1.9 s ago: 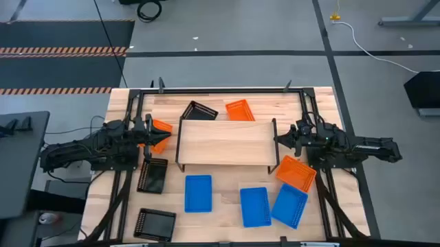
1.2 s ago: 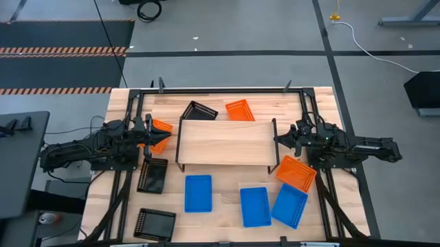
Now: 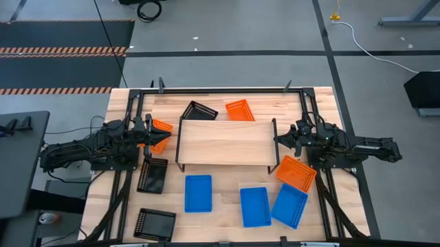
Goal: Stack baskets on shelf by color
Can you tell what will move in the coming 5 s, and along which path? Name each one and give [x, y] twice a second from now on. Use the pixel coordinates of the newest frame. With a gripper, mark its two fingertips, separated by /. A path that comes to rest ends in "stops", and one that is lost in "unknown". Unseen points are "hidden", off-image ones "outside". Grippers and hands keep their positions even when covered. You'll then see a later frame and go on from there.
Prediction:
robot's left gripper: [171, 133]/[171, 134] [171, 133]/[171, 134] [171, 132]/[171, 133] [171, 131]/[171, 133] [170, 129]/[170, 130] [168, 126]/[168, 128] [168, 121]/[169, 125] [159, 121]/[164, 128] [158, 122]/[163, 129] [155, 127]/[161, 133] [155, 136]/[161, 142]
robot's right gripper: [273, 138]/[273, 138] [273, 138]/[273, 138] [273, 138]/[273, 138] [273, 138]/[273, 138] [273, 138]/[273, 138] [273, 138]/[273, 138] [273, 136]/[273, 136] [274, 132]/[274, 132] [274, 138]/[274, 137] [280, 117]/[285, 113] [293, 92]/[299, 88]

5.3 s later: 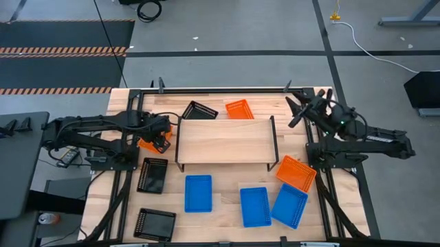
orange plastic basket: [155, 136] [155, 136] [155, 136] [155, 135] [152, 128] [155, 113] [182, 103] [201, 132] [201, 139] [205, 137] [205, 138]
robot's left gripper: [155, 136]/[161, 142] [156, 137]/[163, 142] [157, 141]/[164, 147] [157, 143]/[162, 148] [152, 142]/[152, 142] [148, 118]/[149, 118] [179, 113]/[179, 114] [189, 135]/[189, 135] [187, 135]/[185, 135] [191, 137]/[190, 138] [200, 122]/[195, 128]

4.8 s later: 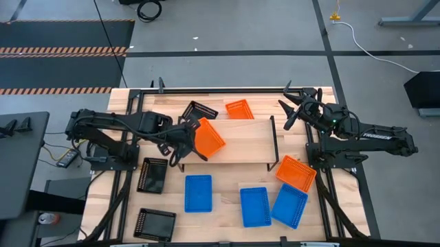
orange plastic basket: [205, 138] [205, 138] [205, 138] [200, 143] [192, 146] [191, 136] stops
robot's left gripper: [192, 132]/[188, 136] [213, 117]/[217, 128] [212, 141]/[216, 149] [196, 151]/[199, 158] [188, 143]/[192, 150] [187, 123]/[191, 130] [196, 131]/[199, 138] [202, 136]/[205, 143] [199, 134]/[203, 141] [197, 142]/[199, 151] [196, 185]/[196, 194]
robot's right gripper: [278, 100]/[283, 94] [278, 100]/[283, 94] [278, 99]/[283, 94] [279, 99]/[284, 93] [279, 99]/[284, 93] [279, 99]/[284, 93] [279, 99]/[283, 94] [279, 99]/[284, 94] [279, 99]/[283, 94] [276, 103]/[280, 97] [273, 108]/[276, 101]

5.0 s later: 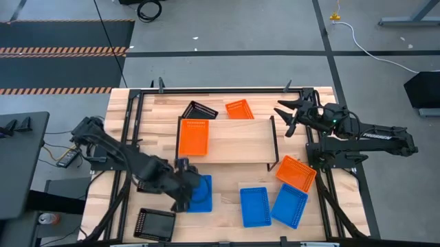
blue plastic basket: [198, 193] [198, 193] [198, 193] [203, 193] [219, 189] [227, 150] [227, 136] [228, 136] [229, 137] [226, 137] [224, 137]
robot's left gripper: [196, 185]/[196, 194] [199, 212]/[199, 221] [198, 206]/[198, 217] [197, 206]/[197, 211] [216, 207]/[216, 208] [229, 164]/[229, 164] [226, 153]/[226, 154] [225, 152]/[225, 155] [225, 150]/[225, 154] [225, 153]/[225, 154] [224, 153]/[224, 157]

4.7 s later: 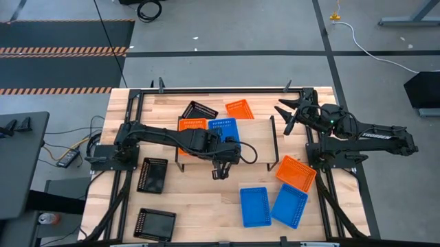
black plastic basket: [155, 225] [155, 225] [155, 225] [155, 225] [155, 225] [155, 225] [155, 225] [155, 225] [154, 225] [155, 223] [167, 218]
robot's left gripper: [224, 153]/[225, 155] [224, 155]/[224, 158] [222, 151]/[222, 154] [216, 157]/[216, 161] [201, 184]/[202, 191] [181, 224]/[185, 231] [171, 236]/[179, 241] [171, 234]/[182, 240] [161, 232]/[171, 237] [164, 230]/[170, 234] [174, 235]/[175, 235]
robot's right gripper: [274, 106]/[278, 100] [274, 106]/[278, 100] [274, 106]/[278, 100] [276, 106]/[280, 100] [277, 106]/[280, 100] [278, 103]/[282, 97] [275, 113]/[277, 106] [274, 123]/[274, 116] [274, 122]/[275, 115] [273, 125]/[274, 118] [273, 128]/[274, 121]

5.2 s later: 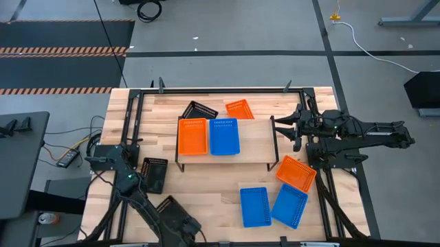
black plastic basket: [174, 218] [201, 193] [213, 188] [228, 167] [242, 146] [257, 125] [257, 129] [257, 132] stops
robot's left gripper: [180, 236]/[180, 236] [200, 215]/[200, 215] [211, 210]/[211, 210] [224, 197]/[224, 197] [246, 169]/[246, 169] [251, 145]/[251, 145] [252, 149]/[252, 150] [252, 146]/[252, 154] [256, 138]/[256, 149] [254, 135]/[254, 144] [234, 103]/[235, 112]
robot's right gripper: [273, 128]/[274, 121] [273, 130]/[273, 123] [273, 129]/[273, 122] [274, 123]/[275, 115] [276, 113]/[279, 106] [285, 102]/[290, 96] [286, 102]/[290, 96] [286, 102]/[290, 96] [279, 112]/[282, 105] [265, 124]/[267, 116] [253, 134]/[254, 126]

